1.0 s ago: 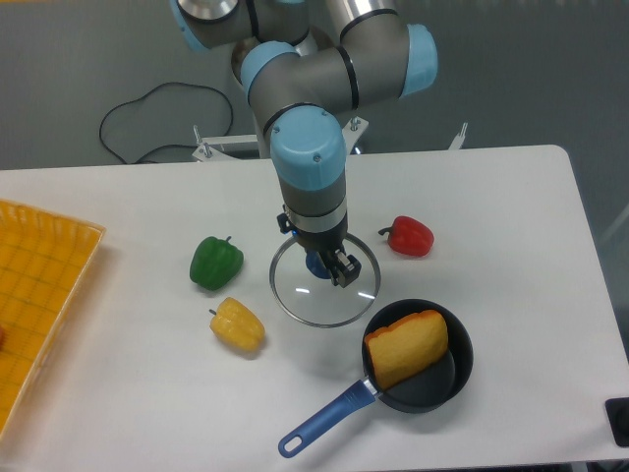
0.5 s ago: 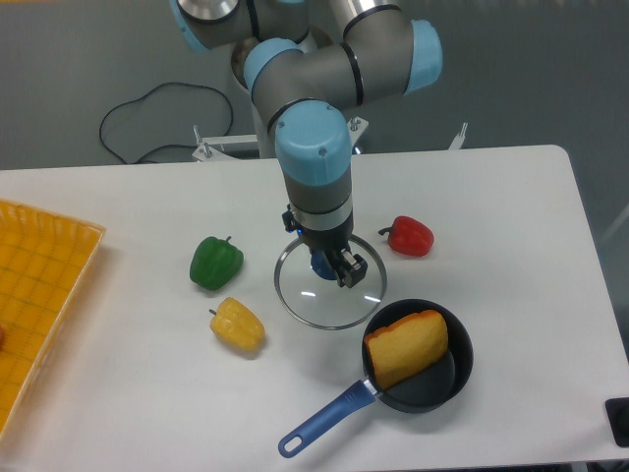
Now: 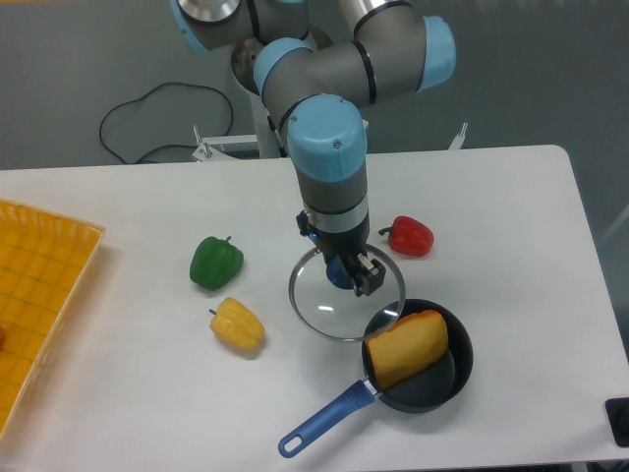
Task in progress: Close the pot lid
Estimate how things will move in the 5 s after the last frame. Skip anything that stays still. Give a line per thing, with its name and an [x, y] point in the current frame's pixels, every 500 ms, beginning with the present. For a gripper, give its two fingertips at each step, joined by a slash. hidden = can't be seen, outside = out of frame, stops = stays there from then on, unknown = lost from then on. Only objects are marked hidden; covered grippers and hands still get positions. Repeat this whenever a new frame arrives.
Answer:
glass pot lid with blue knob: [347, 291] [368, 317] [393, 325] [401, 336] [409, 341] [414, 344] [416, 346] [417, 349] [417, 352] stops
gripper: [352, 283]/[340, 271] [374, 310]/[361, 298] [403, 317]/[389, 305] [409, 330]/[395, 318] [418, 336]/[404, 324] [422, 337]/[408, 326] [423, 339]/[408, 327] [423, 341]/[408, 330] [423, 346]/[408, 334] [422, 351]/[407, 339] [426, 352]/[408, 338]

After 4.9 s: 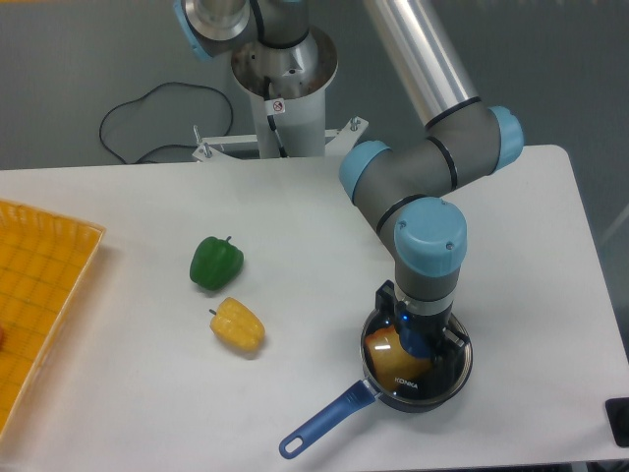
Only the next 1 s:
gripper: [425, 352]/[409, 339] [443, 359]/[398, 322] [434, 339]/[389, 302]

